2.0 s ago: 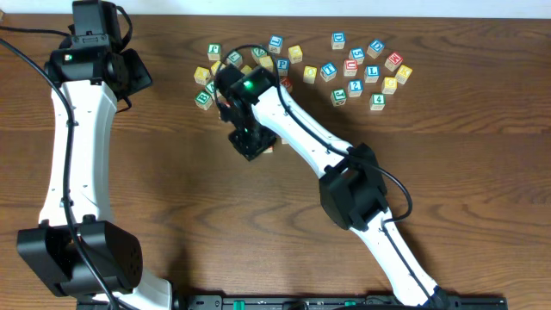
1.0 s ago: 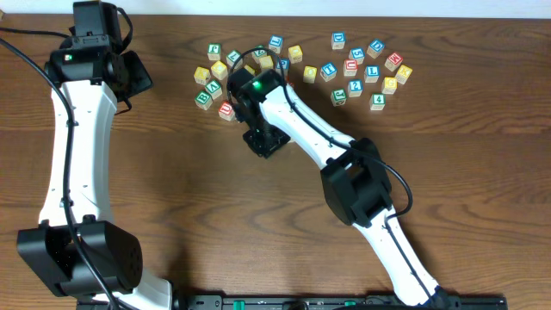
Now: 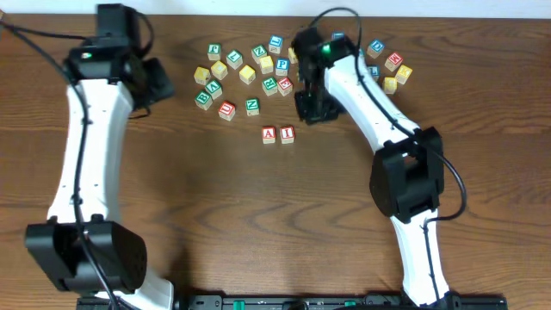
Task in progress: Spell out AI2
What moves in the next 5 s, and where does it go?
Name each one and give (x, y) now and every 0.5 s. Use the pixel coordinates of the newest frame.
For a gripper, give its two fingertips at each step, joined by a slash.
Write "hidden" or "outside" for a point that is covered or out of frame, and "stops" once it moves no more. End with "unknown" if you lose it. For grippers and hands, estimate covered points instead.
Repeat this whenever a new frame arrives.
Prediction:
robot's left gripper: (140, 96)/(161, 88) (187, 119)/(200, 117) (208, 122)/(220, 121) (220, 121)/(232, 121) (241, 132)/(247, 132) (247, 133)/(253, 134) (254, 137)/(257, 137) (258, 139)/(261, 139) (260, 140)/(263, 140) (258, 139)/(262, 139) (242, 128)/(251, 130)
robot's right gripper: (311, 122)/(320, 121) (298, 140)/(305, 139) (291, 137)/(299, 136) (289, 137)/(296, 136) (293, 134)/(302, 133) (291, 132)/(300, 132) (289, 133)/(297, 132) (289, 137)/(295, 136) (291, 138)/(297, 138) (290, 139)/(296, 138) (297, 131)/(303, 130)

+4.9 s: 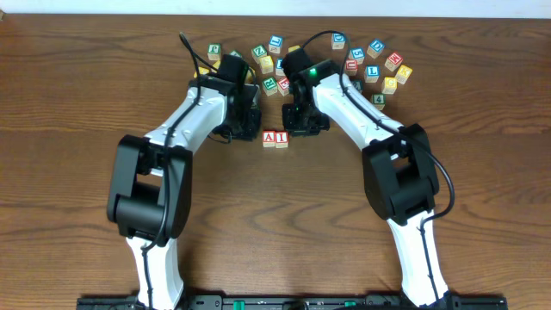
robot's left gripper: (246, 133)/(255, 135) (197, 93)/(208, 93) (153, 92)/(165, 90) stops
robot's right gripper: (295, 134)/(301, 134) (295, 133)/(295, 133) (287, 159)/(287, 159) (287, 155)/(287, 155) (283, 151)/(284, 151) (282, 149)/(282, 149) (284, 131)/(288, 130) (356, 60)/(387, 64) (359, 62)/(390, 65) (353, 47)/(380, 48) (352, 63)/(375, 63)

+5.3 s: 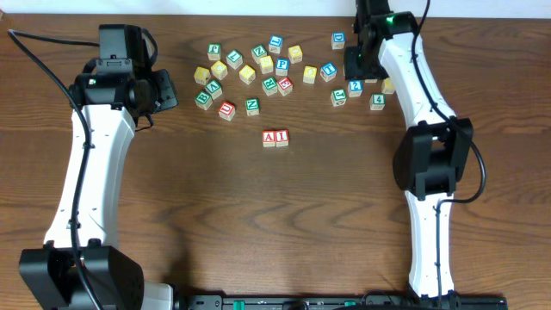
blue number 2 block: (355, 88) (356, 88) (356, 88) hidden hidden (308, 127) (302, 133) stops
robot's left gripper: (153, 96)/(166, 93) (153, 96)/(166, 93) (153, 96)/(166, 93) (153, 96)/(166, 93) (153, 96)/(166, 92) (169, 104)/(182, 101) (215, 123)/(226, 122) (216, 122)/(227, 121) (216, 122)/(227, 121) (217, 123)/(228, 121) (230, 135)/(235, 134)
robot's right gripper: (350, 74)/(369, 74) (350, 82)/(368, 81) (355, 86)/(363, 85) (361, 76)/(368, 76) (330, 90)/(338, 89) (302, 126)/(309, 125) (297, 128)/(304, 127) (296, 132)/(303, 131) (294, 135)/(305, 134) (292, 122)/(309, 121) (325, 126)/(338, 127)

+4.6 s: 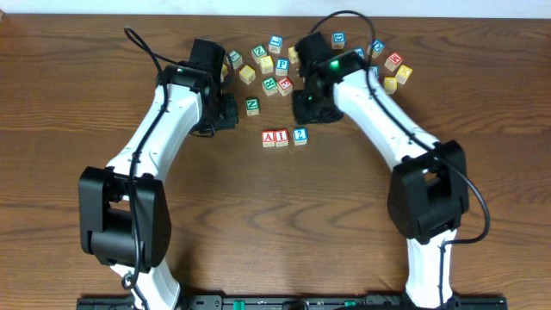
red letter A block: (269, 139) (269, 139) (269, 139) (269, 139) (272, 139) (275, 139) (276, 138) (276, 137) (278, 137) stops
red letter I block: (282, 138) (282, 138) (282, 138) (282, 138) (284, 138) (287, 138) (288, 138) (288, 137) (290, 137) stops
robot's left gripper: (218, 123)/(229, 122) (232, 137)/(235, 136) (240, 141)/(242, 140) (248, 139)/(250, 139) (259, 139)/(260, 139) (266, 138)/(267, 138) (266, 136)/(268, 136) (267, 134)/(269, 134) (271, 135)/(272, 135) (272, 133)/(273, 133) (267, 134)/(269, 134)
robot's right gripper: (299, 119)/(314, 118) (325, 130)/(338, 130) (319, 137)/(331, 137) (316, 136)/(328, 136) (315, 136)/(328, 136) (315, 134)/(327, 135) (311, 137)/(323, 138) (311, 138)/(322, 138) (311, 138)/(322, 138) (313, 138)/(324, 138) (317, 139)/(328, 139)

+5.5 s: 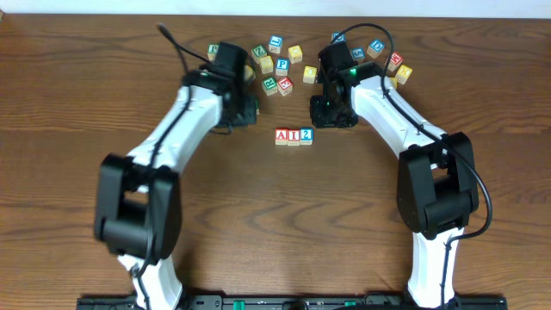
robot's left gripper: (240, 115)/(242, 115) (202, 96)/(204, 96) (112, 93)/(158, 81) (109, 96)/(158, 83) stops
robot's right gripper: (316, 122)/(327, 122) (304, 121)/(312, 120) (342, 81)/(360, 79) (400, 78)/(453, 80) (416, 92)/(474, 93) (415, 75)/(473, 71) (402, 134)/(456, 126) (393, 168)/(442, 160) (385, 178)/(431, 172) stops

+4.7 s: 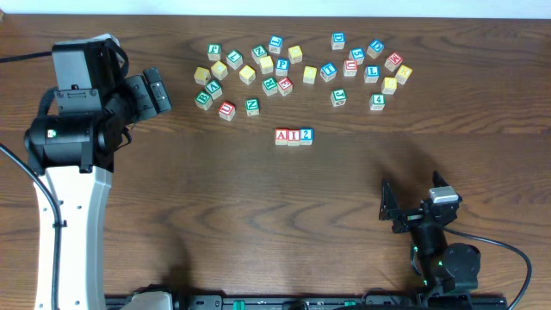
robot's left gripper: (109, 97)/(158, 83) (109, 97)/(158, 83) (90, 104)/(145, 93) (116, 174)/(163, 163) (124, 182)/(169, 172) stops

